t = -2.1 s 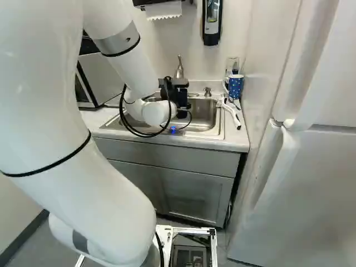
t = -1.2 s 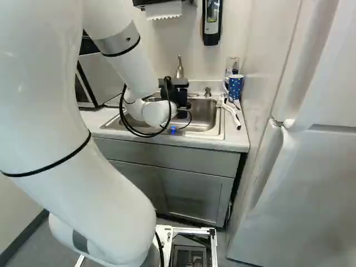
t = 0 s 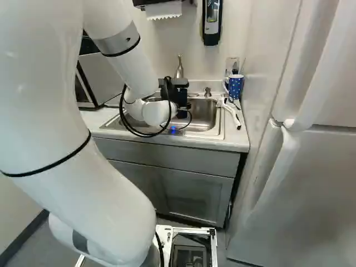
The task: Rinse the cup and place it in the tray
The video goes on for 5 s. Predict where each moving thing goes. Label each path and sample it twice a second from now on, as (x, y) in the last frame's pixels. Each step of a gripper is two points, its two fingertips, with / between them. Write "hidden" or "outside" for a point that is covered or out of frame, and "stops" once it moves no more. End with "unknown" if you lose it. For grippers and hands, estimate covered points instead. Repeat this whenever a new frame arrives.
dark blue cup: (181, 105) (181, 105) (181, 105) (180, 105) (176, 105) (167, 103) (158, 98) (151, 93) (145, 88) (142, 83) (138, 79)
black gripper with orange tips: (174, 102)/(189, 103) (174, 102)/(189, 103) (174, 102)/(189, 103) (173, 102)/(188, 103) (168, 102)/(183, 103) (160, 101)/(175, 101) (151, 97)/(166, 97) (143, 92)/(159, 92) (138, 87)/(154, 87) (135, 83)/(151, 83) (132, 78)/(148, 79)

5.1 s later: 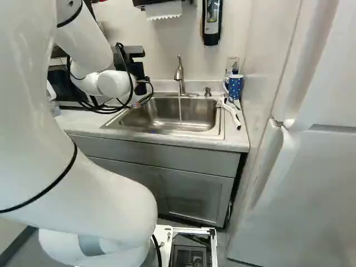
black gripper with orange tips: (131, 78)/(147, 78) (130, 76)/(146, 78) (130, 75)/(146, 80) (131, 73)/(144, 82) (132, 71)/(142, 84) (134, 71)/(140, 85) (135, 70)/(138, 85) (137, 70)/(135, 86) stops

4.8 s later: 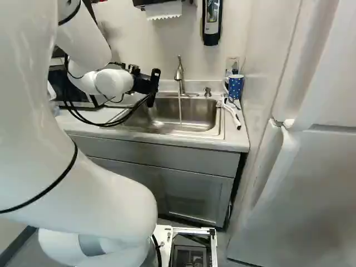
dark blue cup: (140, 82) (140, 80) (140, 78) (139, 77) (139, 77) (138, 77) (137, 77) (136, 77) (135, 77) (133, 76) (129, 77)
black gripper with orange tips: (139, 72)/(133, 86) (137, 71)/(135, 86) (136, 70)/(138, 86) (134, 71)/(140, 85) (132, 71)/(142, 83) (131, 73)/(144, 82) (130, 75)/(145, 81) (130, 76)/(146, 78) (129, 76)/(145, 76) (126, 75)/(142, 75) (122, 76)/(138, 76)

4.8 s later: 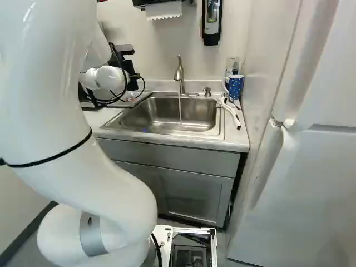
dark blue cup: (130, 76) (128, 79) (128, 82) (129, 86) stops
black gripper with orange tips: (123, 75)/(139, 75) (121, 78)/(137, 78) (121, 82)/(137, 81) (122, 85)/(137, 84) (121, 86)/(138, 85) (118, 85)/(140, 85) (115, 85)/(142, 84) (114, 80)/(141, 79) (114, 75)/(141, 73) (117, 70)/(144, 69) (122, 65)/(149, 64)

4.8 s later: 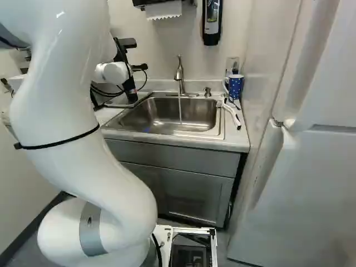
black gripper with orange tips: (119, 67)/(146, 66) (126, 62)/(154, 61) (132, 57)/(161, 56) (139, 52)/(168, 51) (146, 47)/(175, 47) (152, 44)/(180, 44) (152, 45)/(179, 46) (152, 49)/(180, 50) (152, 54)/(179, 55) (152, 57)/(179, 58) (153, 57)/(180, 57)

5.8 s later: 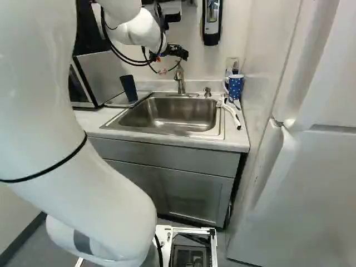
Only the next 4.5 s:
dark blue cup: (129, 88) (129, 88) (129, 88) (129, 88) (129, 88) (129, 88) (131, 88) (138, 86) (138, 84) (138, 82)
black gripper with orange tips: (157, 58)/(186, 59) (158, 68)/(186, 68) (154, 83)/(184, 85) (153, 95)/(182, 96) (152, 98)/(181, 98) stops

